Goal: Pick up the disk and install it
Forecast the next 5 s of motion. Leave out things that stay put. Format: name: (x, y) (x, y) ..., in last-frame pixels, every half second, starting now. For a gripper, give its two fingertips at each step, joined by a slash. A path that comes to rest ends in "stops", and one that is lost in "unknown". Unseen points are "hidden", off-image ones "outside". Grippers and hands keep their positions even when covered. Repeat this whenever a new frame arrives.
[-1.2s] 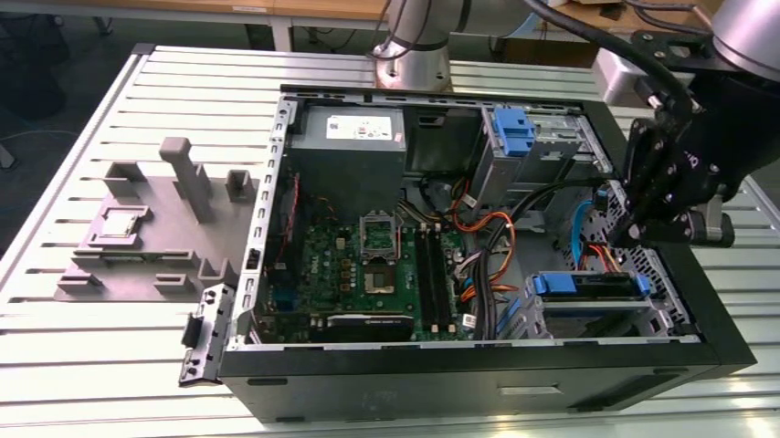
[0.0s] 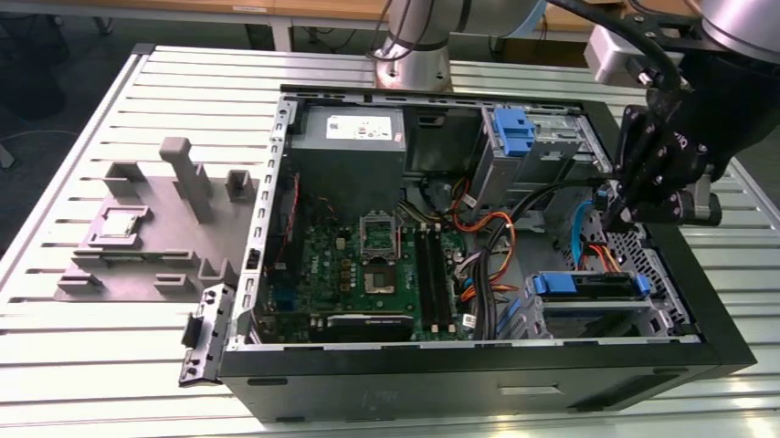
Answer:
black robot gripper: (608, 232)/(606, 221) (605, 225)/(603, 214) (603, 218)/(600, 207) (600, 210)/(597, 199) (598, 207)/(595, 196) stops

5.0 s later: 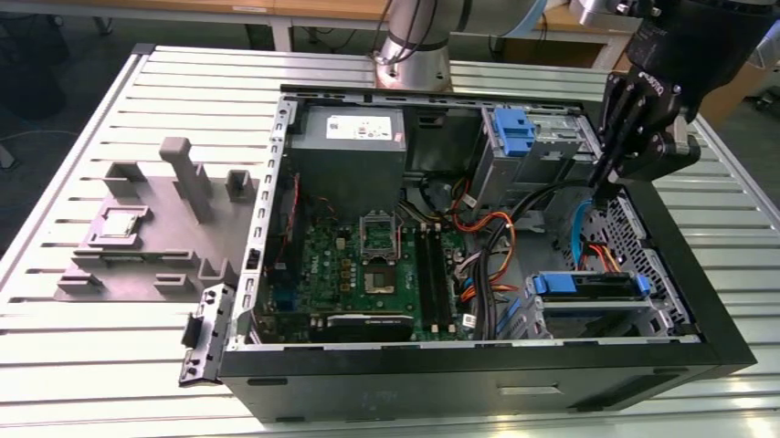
black robot gripper: (597, 202)/(594, 192) (598, 206)/(594, 196) (598, 210)/(594, 200) (598, 214)/(595, 204) (598, 218)/(594, 209) (597, 223)/(594, 214) (597, 228)/(593, 219) (596, 233)/(592, 224) (594, 239)/(590, 229) stops

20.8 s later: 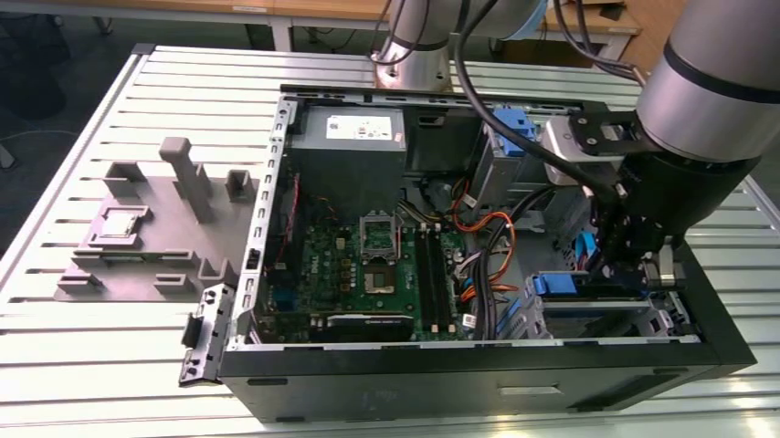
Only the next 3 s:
black robot gripper: (591, 279)/(589, 269) (591, 279)/(589, 269) (591, 279)/(589, 269) (591, 280)/(589, 269) (595, 278)/(592, 264) (600, 275)/(597, 257) (603, 273)/(601, 252)

